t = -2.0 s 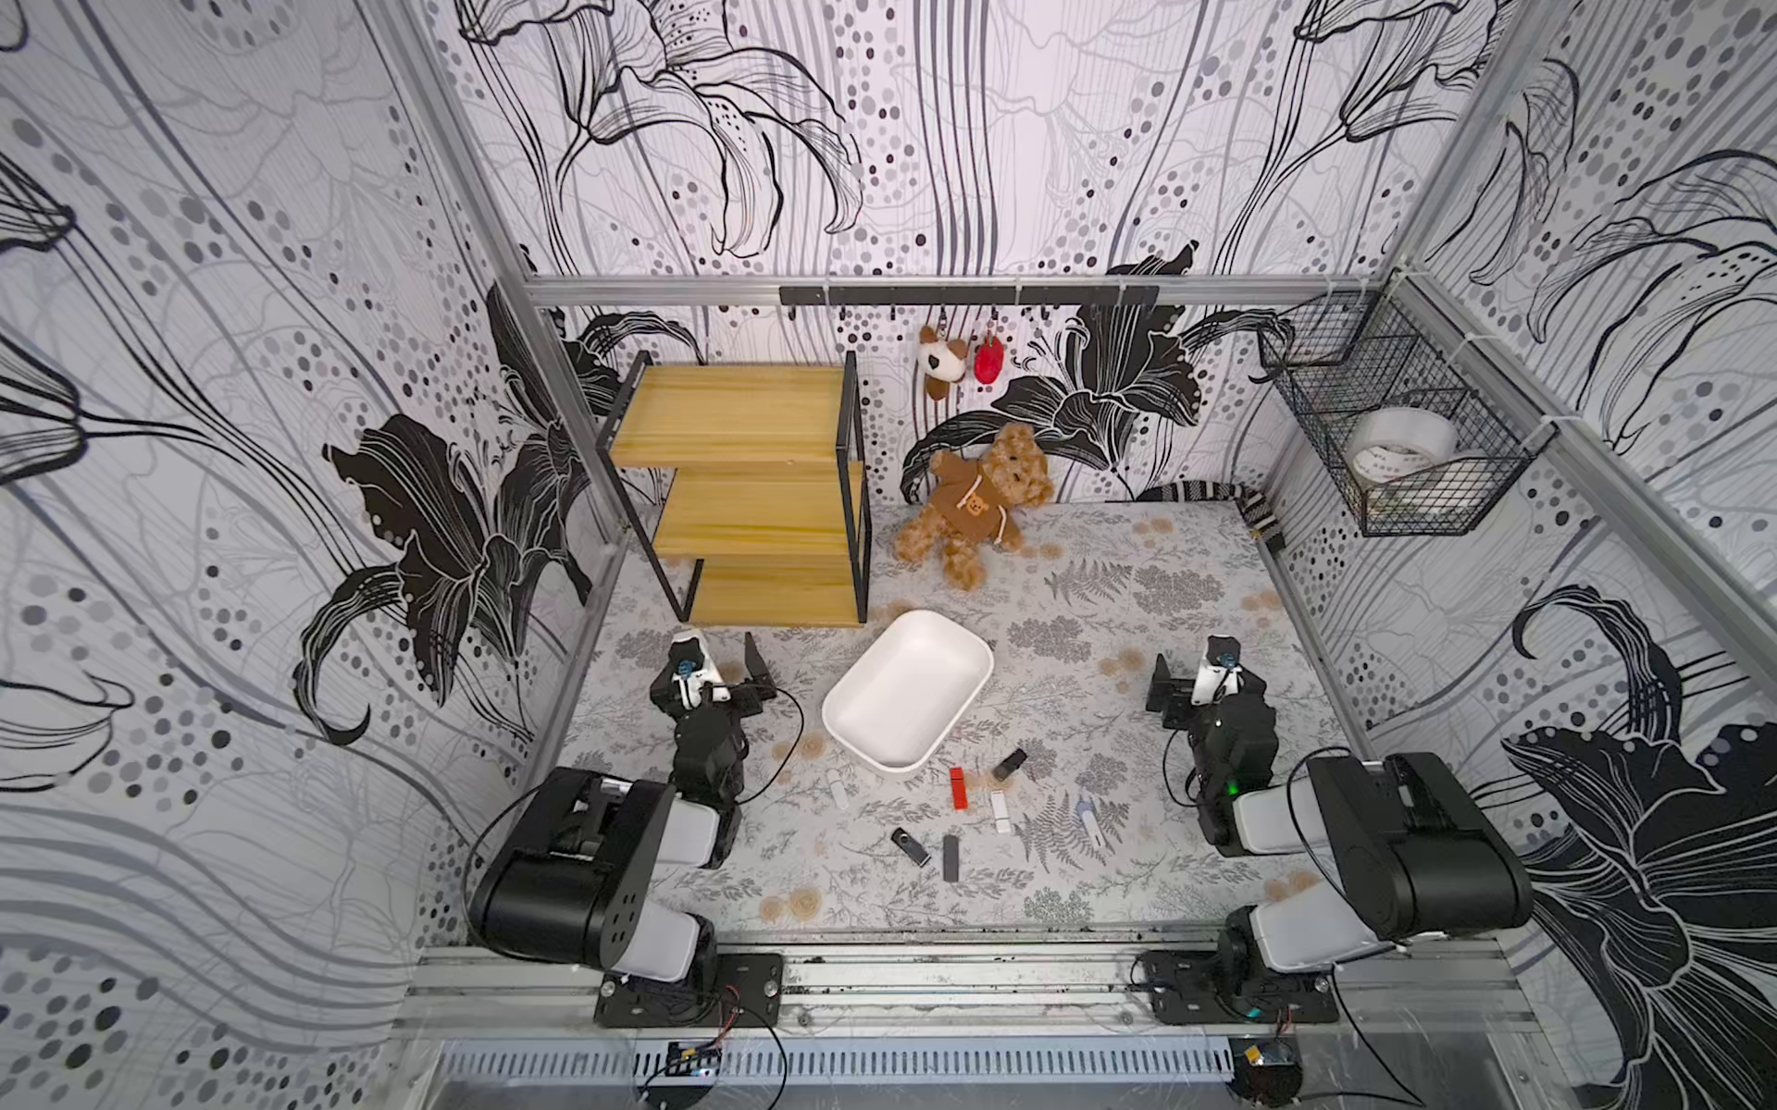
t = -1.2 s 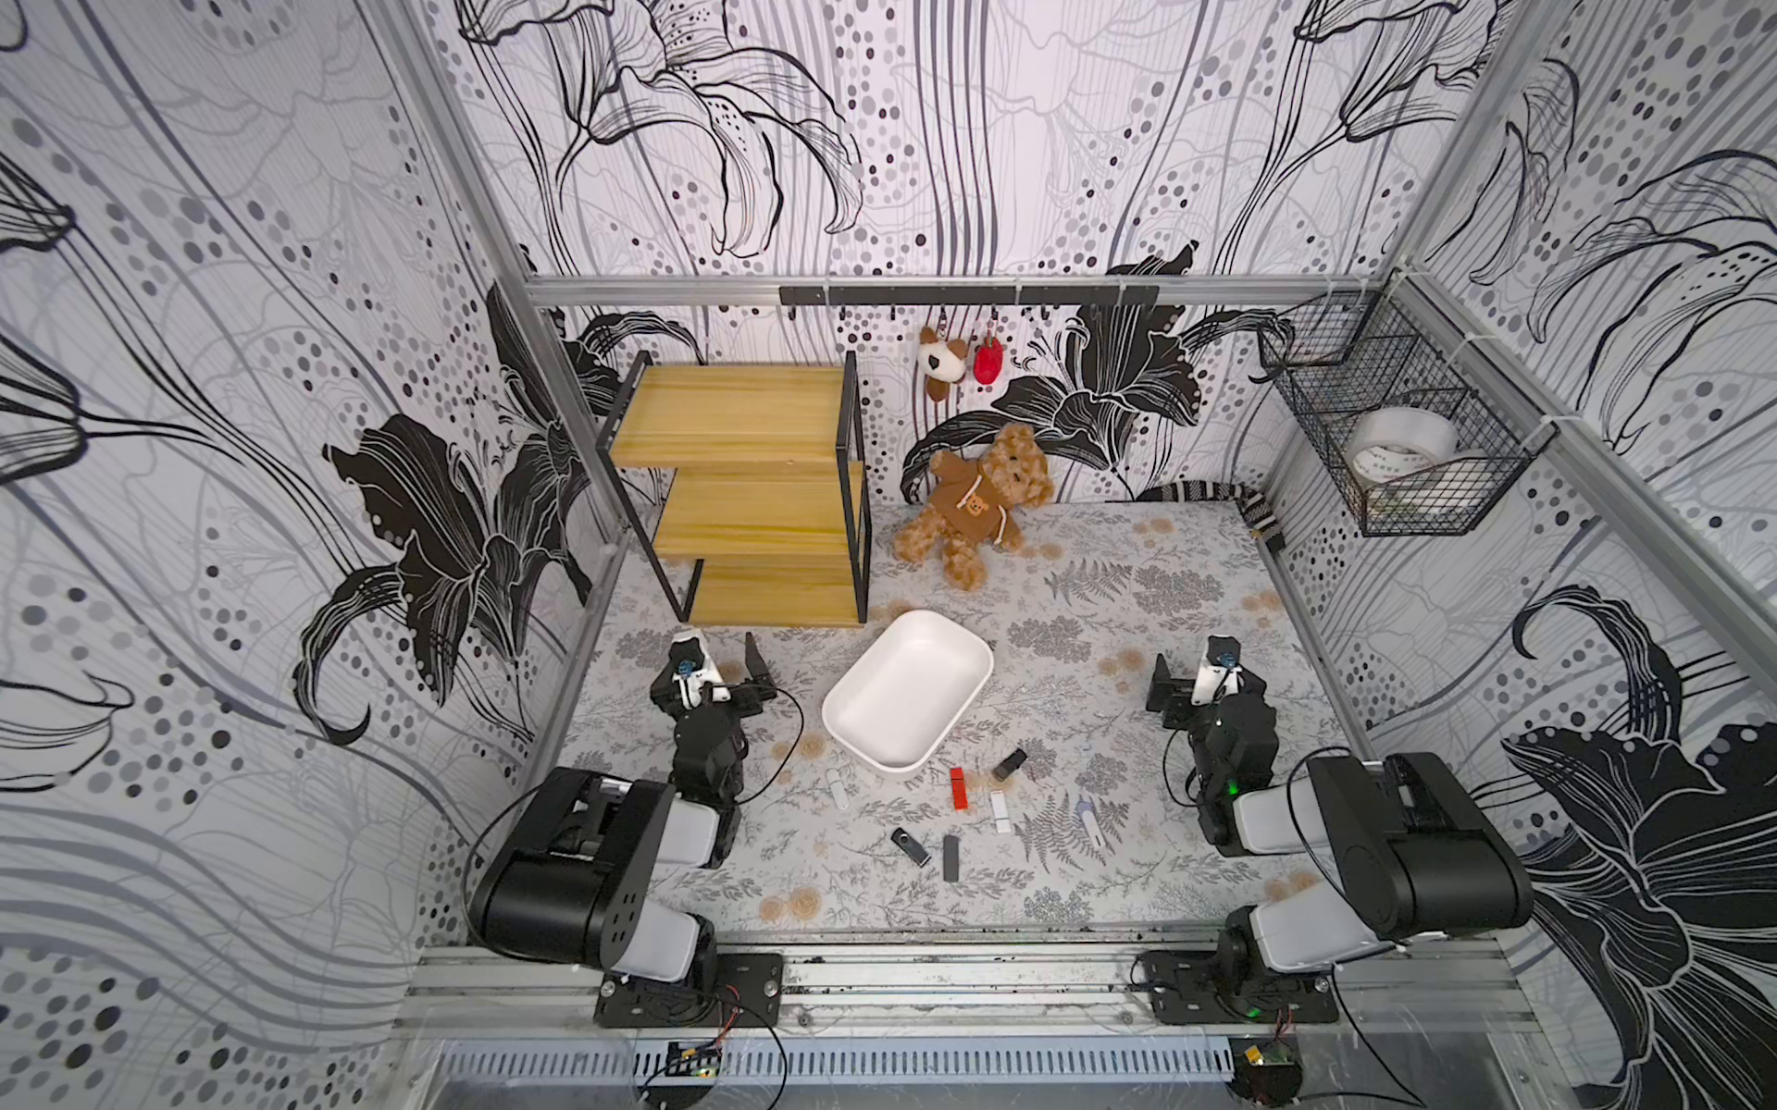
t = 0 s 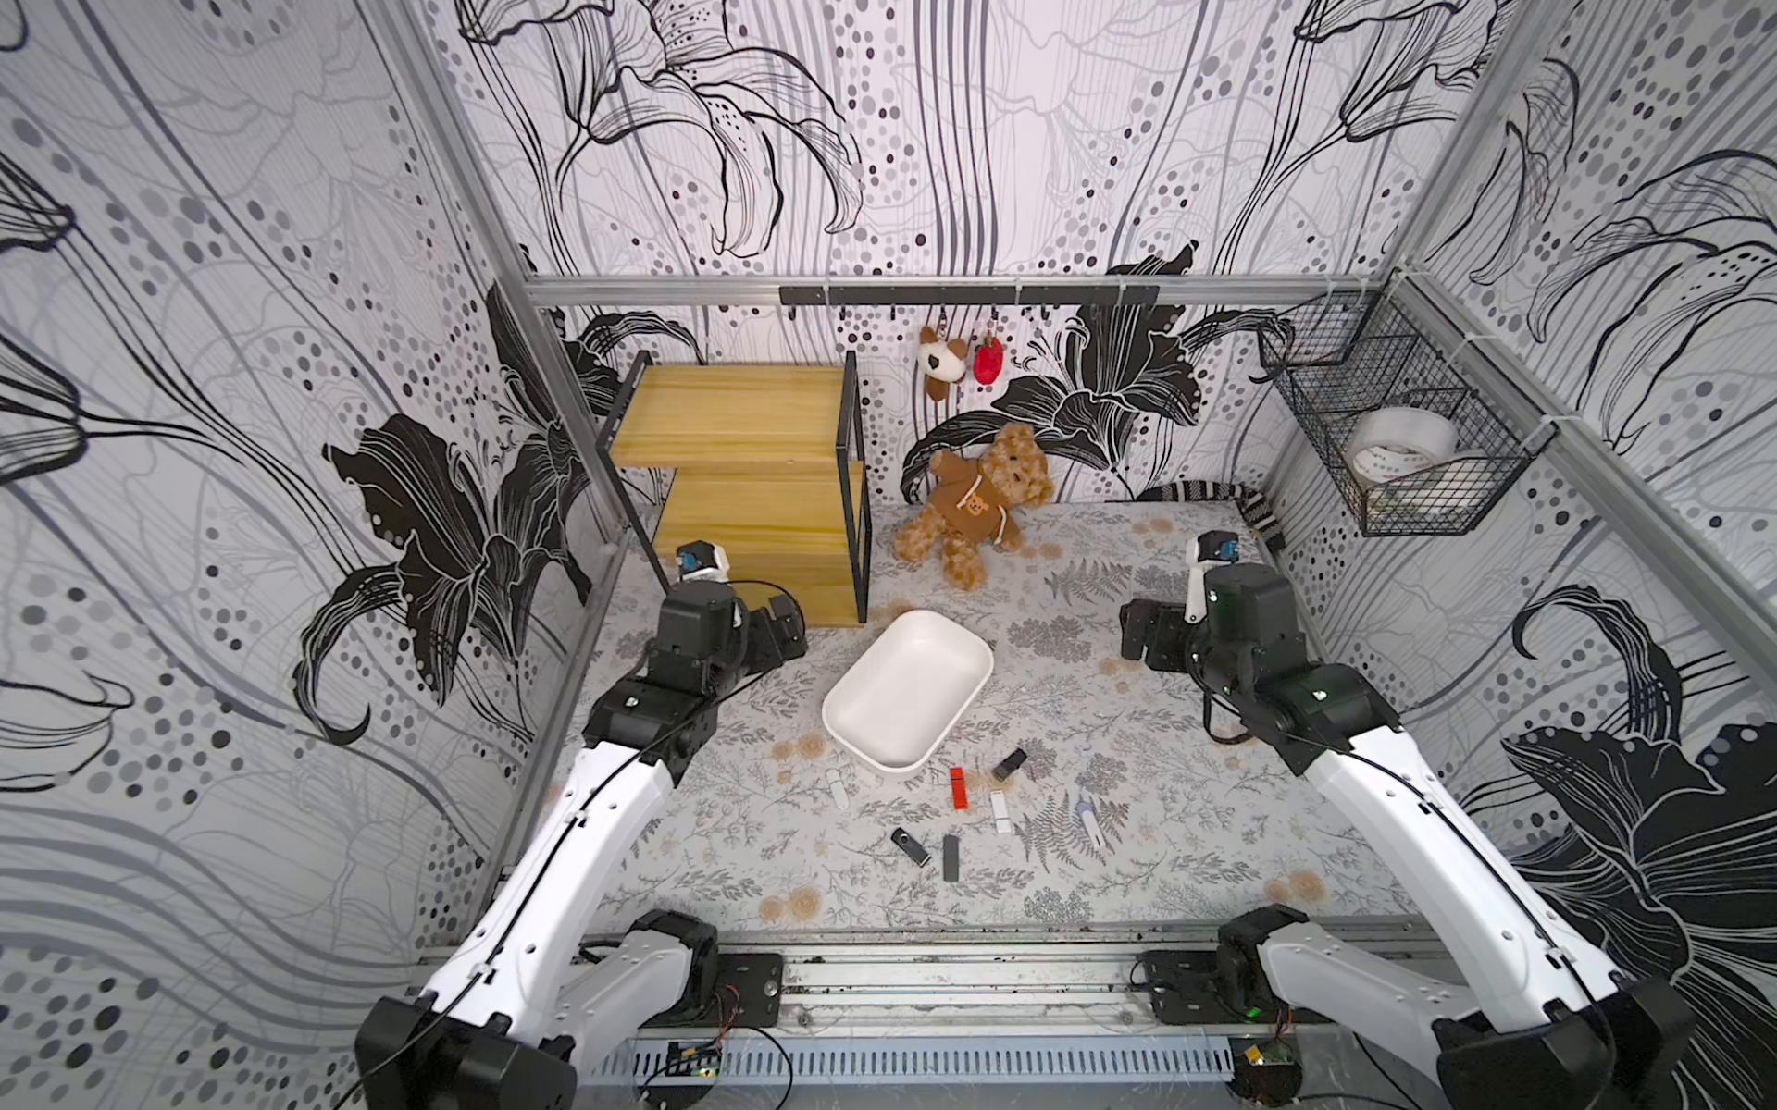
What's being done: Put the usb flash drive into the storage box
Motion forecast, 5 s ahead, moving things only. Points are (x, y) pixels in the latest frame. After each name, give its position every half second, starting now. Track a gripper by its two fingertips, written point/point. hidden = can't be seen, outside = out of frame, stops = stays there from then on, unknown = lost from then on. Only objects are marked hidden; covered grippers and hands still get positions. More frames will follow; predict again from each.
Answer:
white storage box: (908, 691) (908, 691) (908, 691) (940, 680) (975, 679) (961, 673) stops
black usb flash drive: (1008, 763) (1008, 763) (1008, 763) (1014, 788) (1031, 858) (1051, 904) (1055, 913) (1055, 913) hidden hidden hidden
left gripper: (761, 602)/(794, 605) (866, 738)/(886, 710) (855, 758)/(880, 735) (871, 719)/(893, 709) (887, 672)/(910, 669) (879, 658)/(908, 655) (873, 628)/(921, 619) (843, 677)/(893, 666) (815, 731)/(867, 720) stops
right gripper: (1124, 619)/(1163, 602) (1113, 694)/(1133, 660) (1108, 699)/(1127, 666) (1108, 706)/(1126, 670) (1104, 715)/(1121, 678) (1084, 750)/(1101, 712) (1042, 863)/(1074, 846) (1028, 905)/(1072, 904) (1041, 921)/(1074, 919) stops

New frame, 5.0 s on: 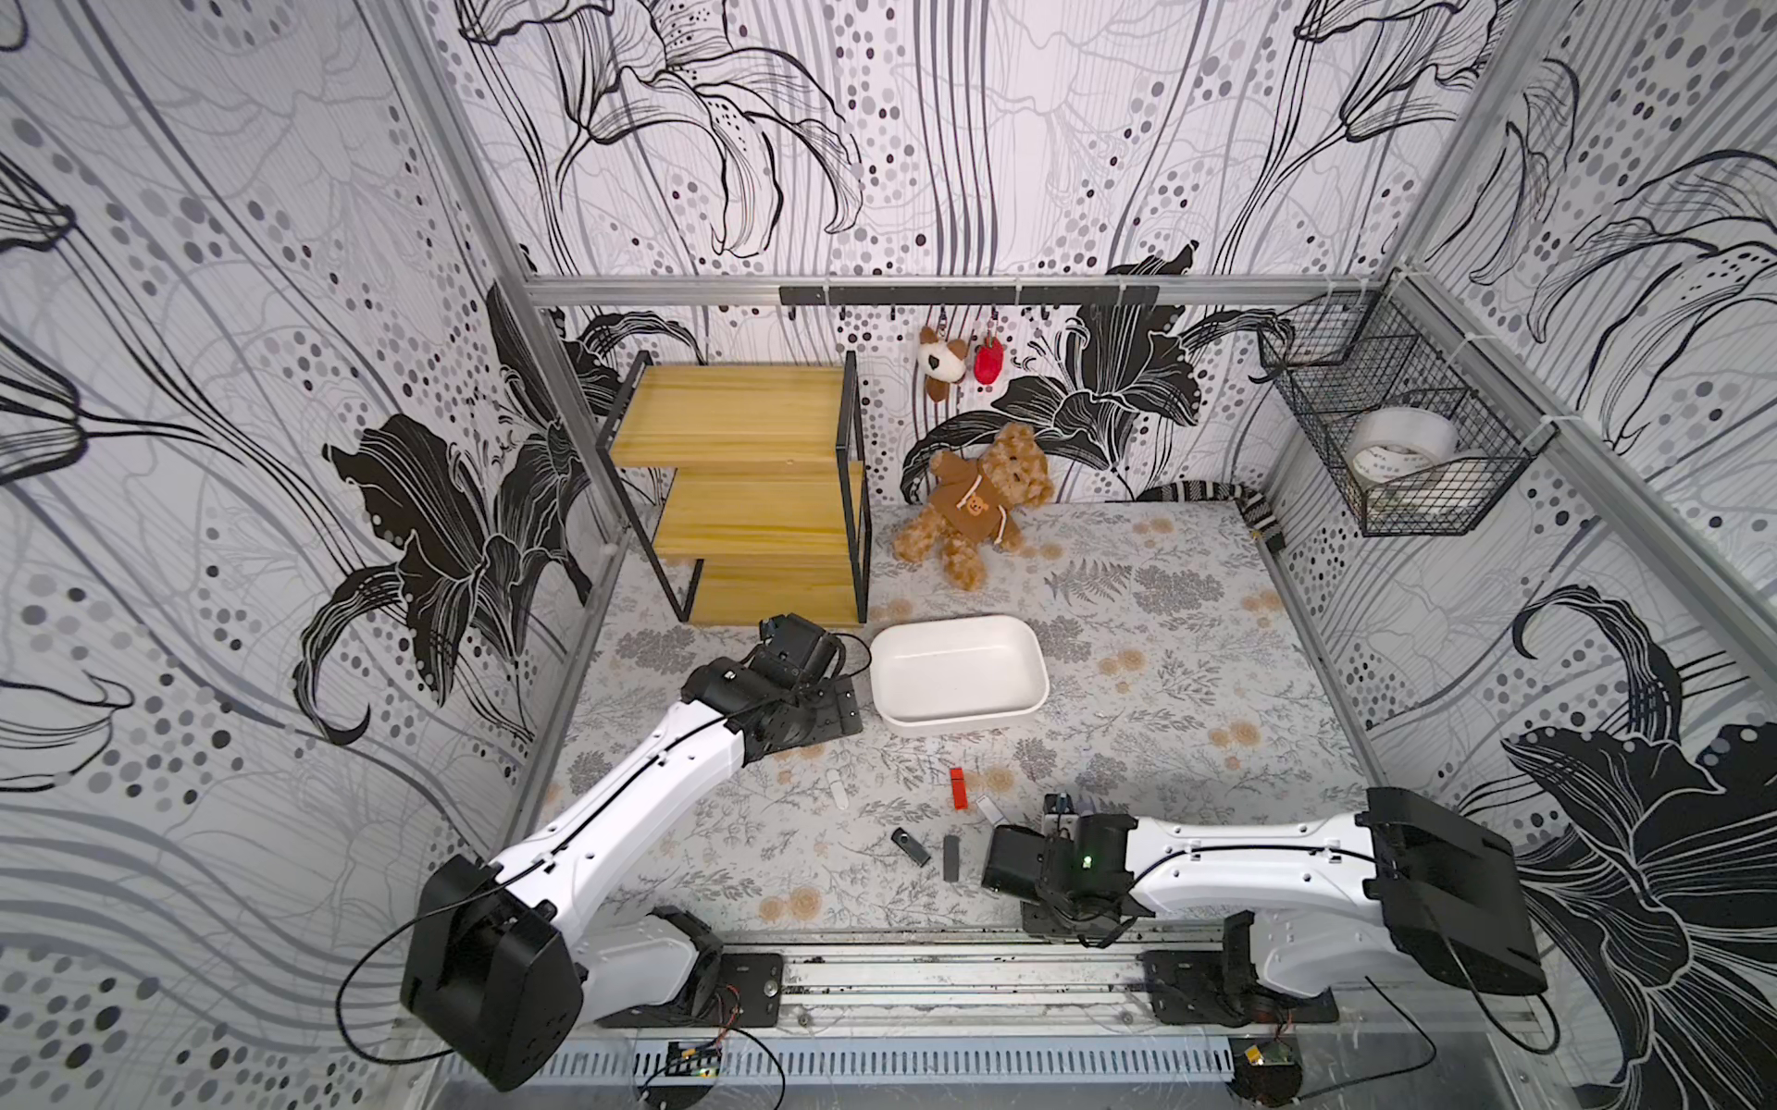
left gripper: (805, 741)/(858, 730) (802, 749)/(852, 738) (791, 780)/(844, 766) (804, 794)/(852, 783) (820, 794)/(864, 783) (825, 794)/(865, 783) (826, 795)/(861, 788) (828, 796)/(857, 791) (830, 794)/(851, 791) (830, 794)/(850, 791) (836, 781)/(856, 779)
right gripper: (1041, 919)/(1063, 916) (1038, 916)/(1061, 913) (1041, 877)/(1063, 874) (1016, 692)/(1038, 689) (984, 665)/(1006, 660) (989, 675)/(1011, 669) (990, 679)/(1016, 672) (1001, 695)/(1029, 687) (1048, 754)/(1081, 750) (1065, 817)/(1100, 814) (1069, 832)/(1104, 828)

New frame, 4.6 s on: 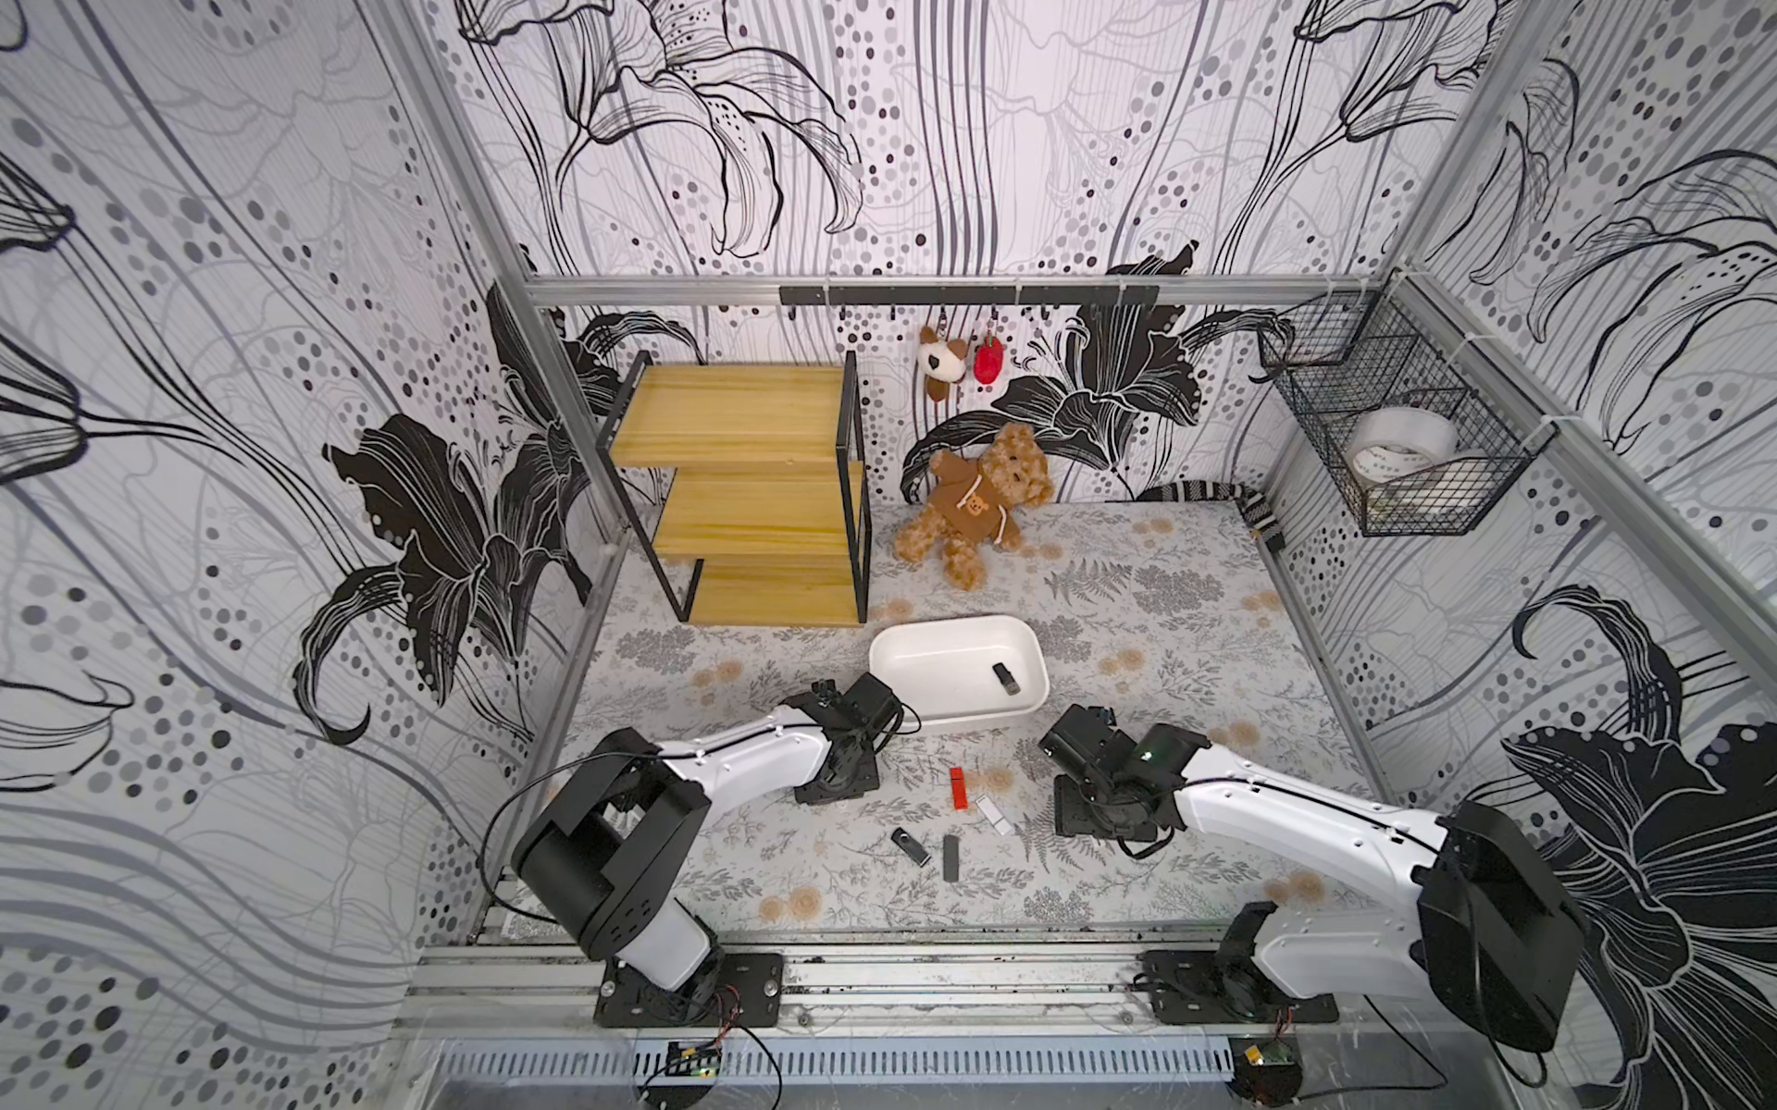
left gripper: (830, 794)/(850, 791) (838, 778)/(857, 775) (854, 760)/(873, 757) (904, 728)/(923, 726) (954, 697)/(973, 694) (974, 686)/(996, 684) (981, 683)/(1008, 680) (938, 642)/(969, 635) (887, 631)/(921, 620) (864, 753)/(900, 744) (877, 784)/(913, 776)
right gripper: (1066, 830)/(1102, 827) (1069, 833)/(1104, 828) (1072, 835)/(1105, 829) (1074, 834)/(1104, 828) (1077, 833)/(1103, 827) (1078, 832)/(1101, 826) (1080, 830)/(1100, 824) (1051, 770)/(1070, 765) (1013, 705)/(1032, 700) (976, 685)/(995, 679) (969, 681)/(988, 676)

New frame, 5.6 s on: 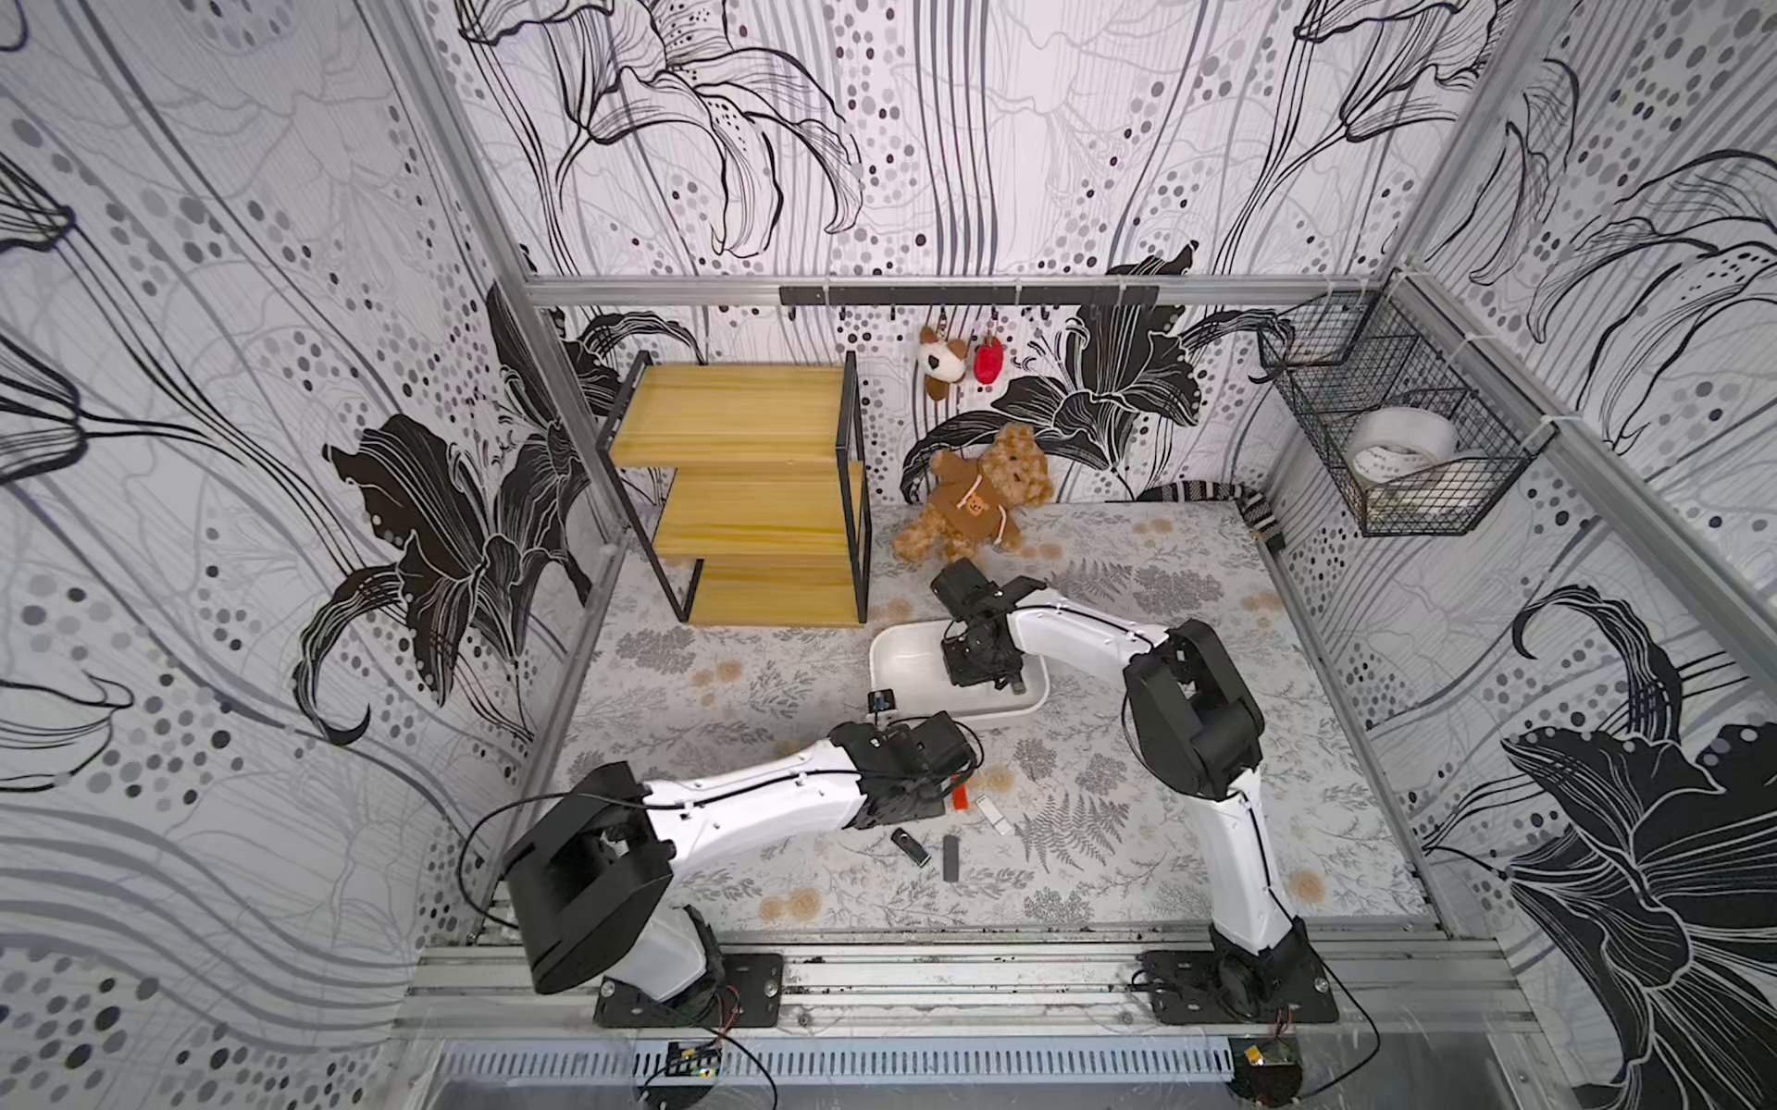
left gripper: (894, 821)/(930, 813) (897, 845)/(931, 836) (898, 852)/(927, 842) (901, 855)/(923, 844) (902, 855)/(922, 844) (898, 854)/(917, 842) (874, 845)/(893, 834) (835, 830)/(855, 819) (818, 818)/(837, 807) (810, 806)/(829, 795) (804, 801)/(824, 790)
right gripper: (961, 677)/(980, 672) (959, 679)/(983, 672) (961, 665)/(991, 657) (988, 678)/(1019, 671) (1017, 734)/(1048, 729) (1012, 797)/(1043, 791) (996, 816)/(1026, 809) (983, 824)/(1014, 816) (980, 824)/(1006, 816) (974, 808)/(994, 800) (944, 716)/(964, 710)

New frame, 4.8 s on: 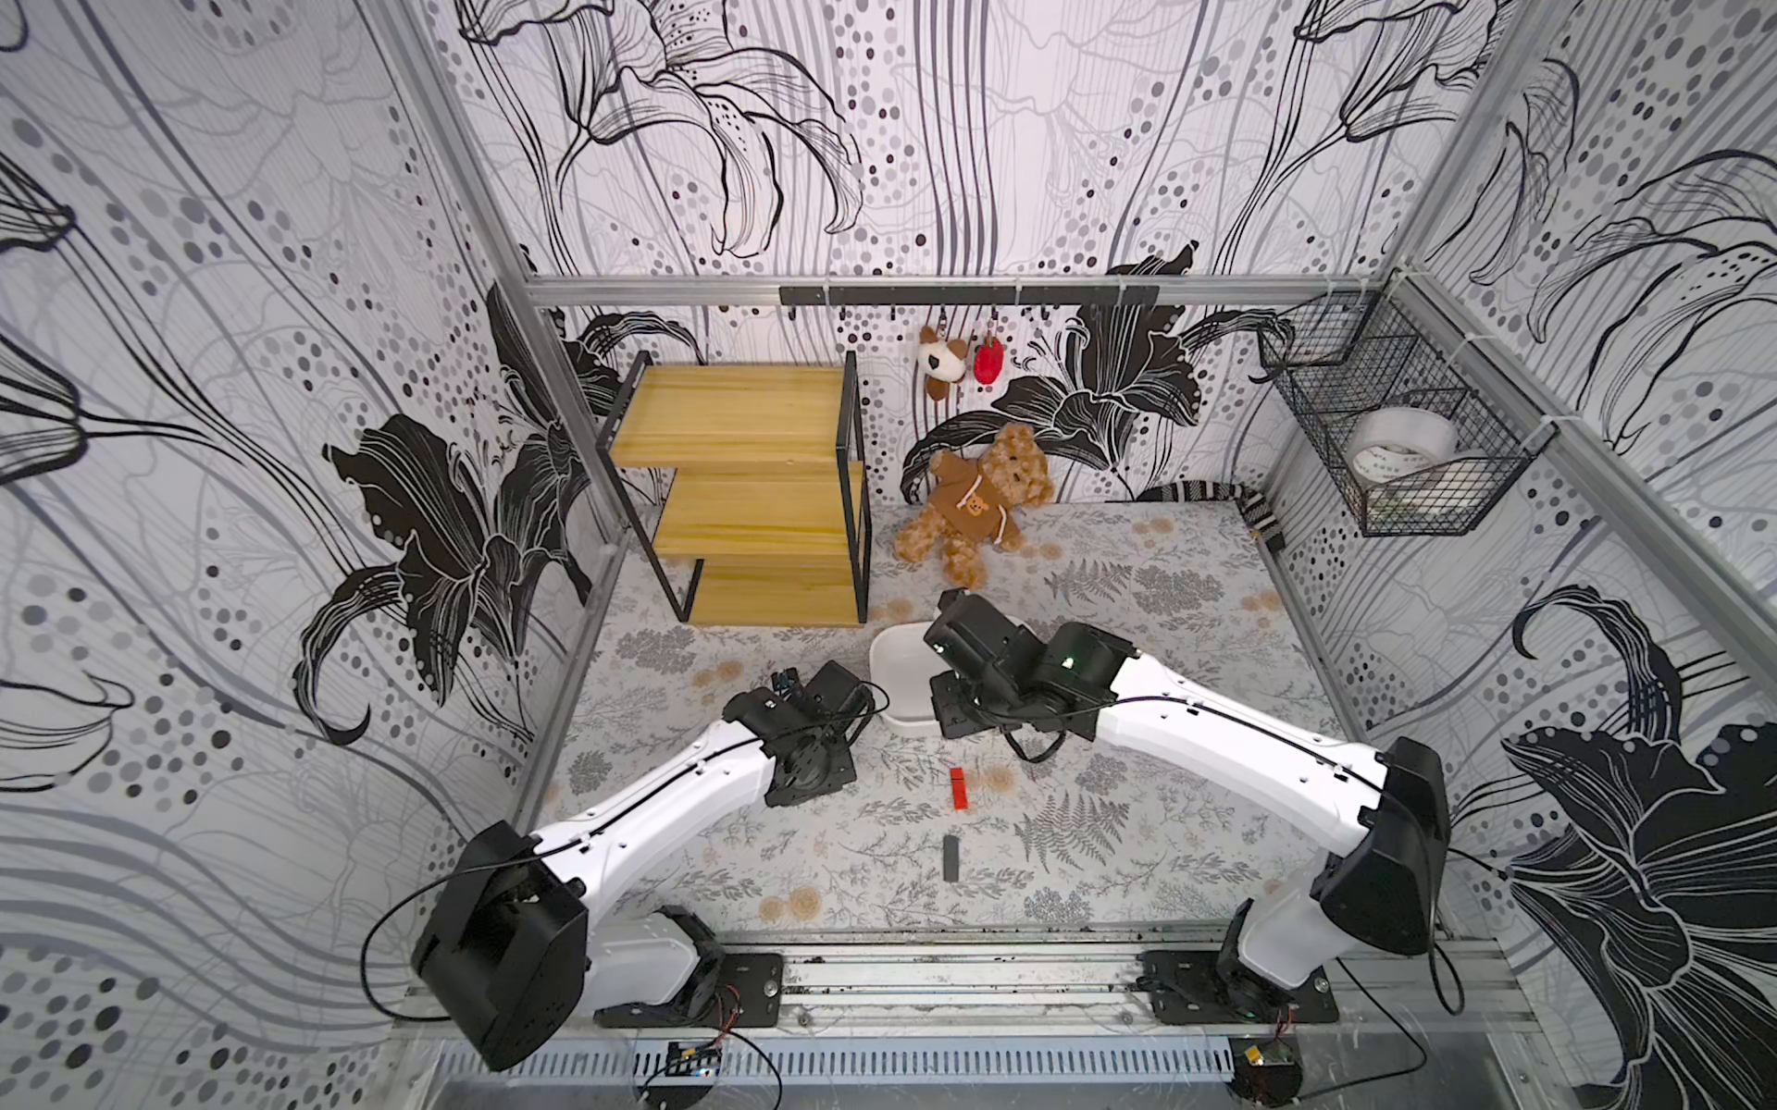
left gripper: (805, 799)/(825, 788) (803, 804)/(822, 792) (804, 803)/(824, 792) (815, 786)/(835, 775) (854, 733)/(873, 724) (879, 700)/(898, 691) (910, 685)/(929, 678) (929, 685)/(948, 680) (938, 681)/(959, 678) (925, 670)/(959, 666) (844, 686)/(883, 675)
right gripper: (947, 733)/(966, 727) (940, 691)/(960, 685) (938, 684)/(958, 678) (947, 679)/(966, 674) (948, 679)/(973, 674) (973, 639)/(1001, 634) (1043, 634)/(1071, 633) (1068, 663)/(1096, 663) (1074, 677)/(1102, 677) (1045, 707)/(1073, 706) (975, 777)/(1005, 771)

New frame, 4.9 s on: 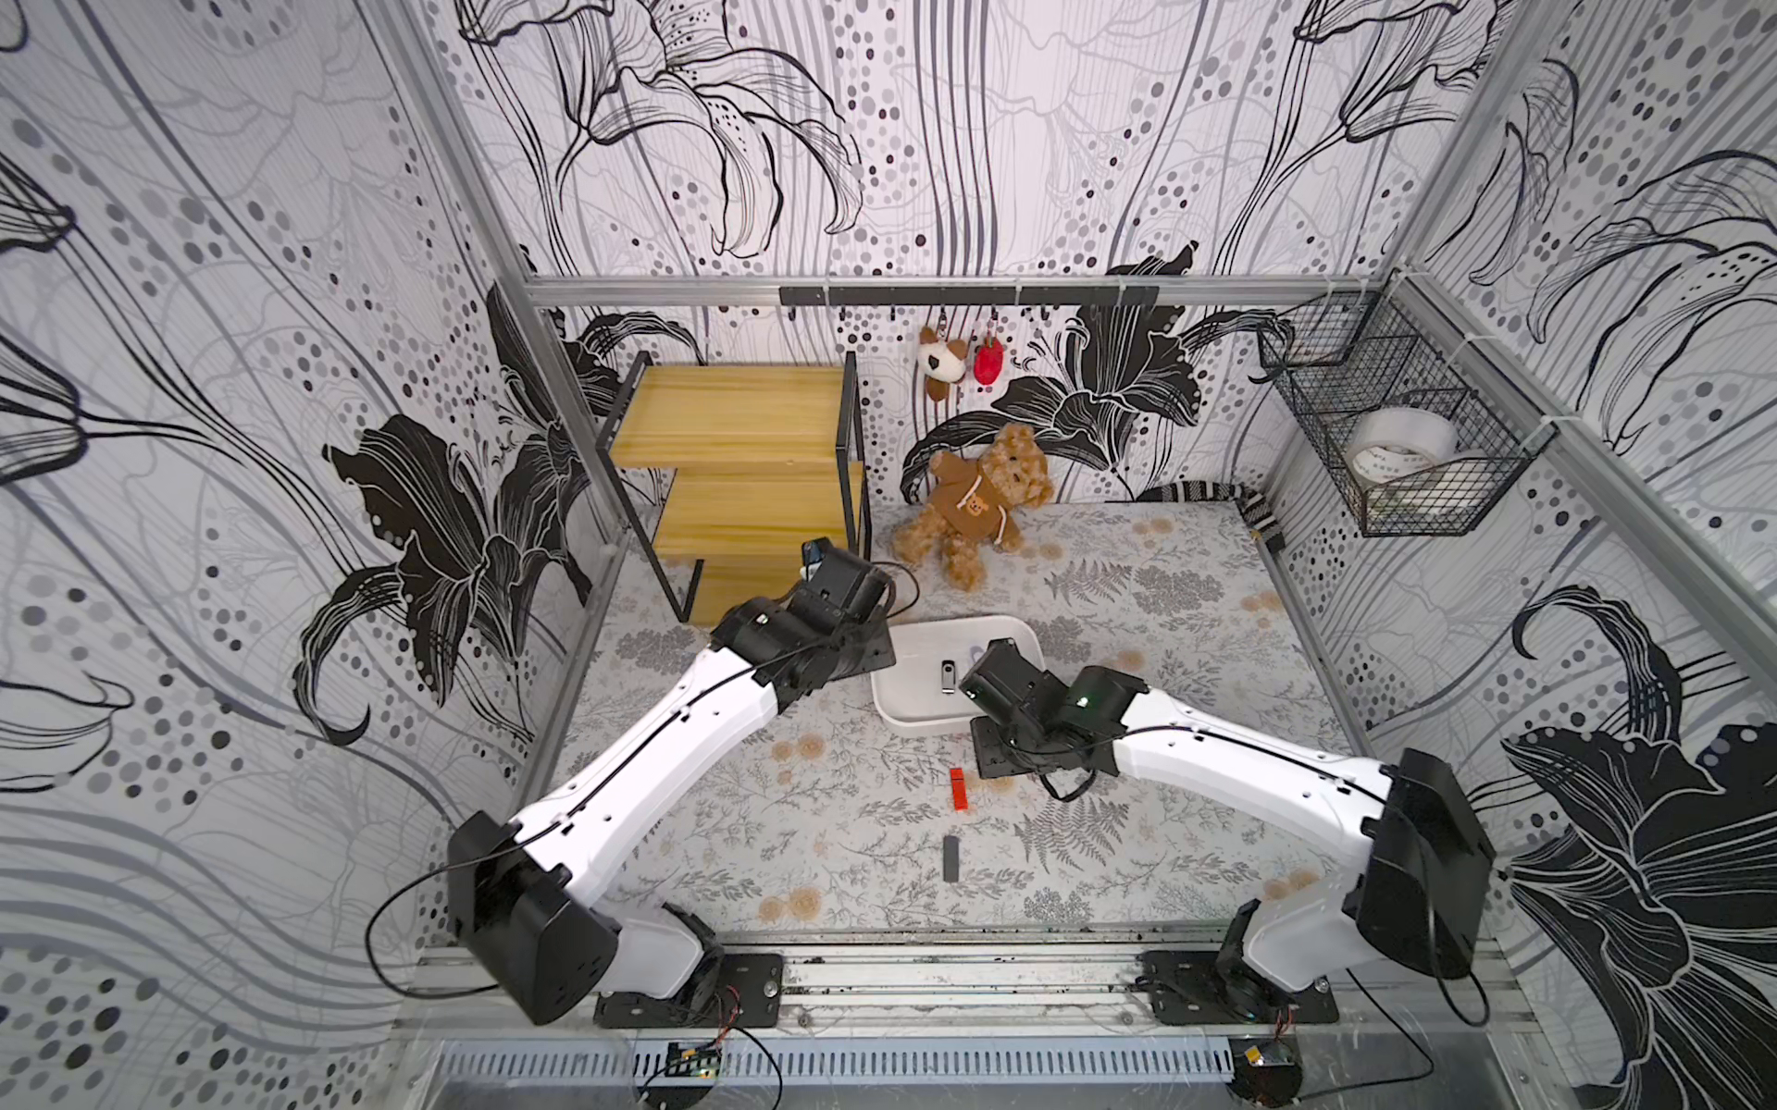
left gripper: (852, 674)/(891, 663) (803, 748)/(842, 734) (795, 774)/(837, 760) (813, 815)/(855, 802) (848, 865)/(887, 848) (877, 893)/(916, 880) (907, 890)/(948, 880) (926, 881)/(968, 880) (935, 873)/(970, 875) stops
right gripper: (980, 774)/(1011, 769) (948, 790)/(979, 785) (942, 798)/(975, 793) (944, 799)/(967, 794) (946, 799)/(966, 794) (951, 788)/(971, 783) (1014, 713)/(1034, 708) (1030, 718)/(1049, 712) stops

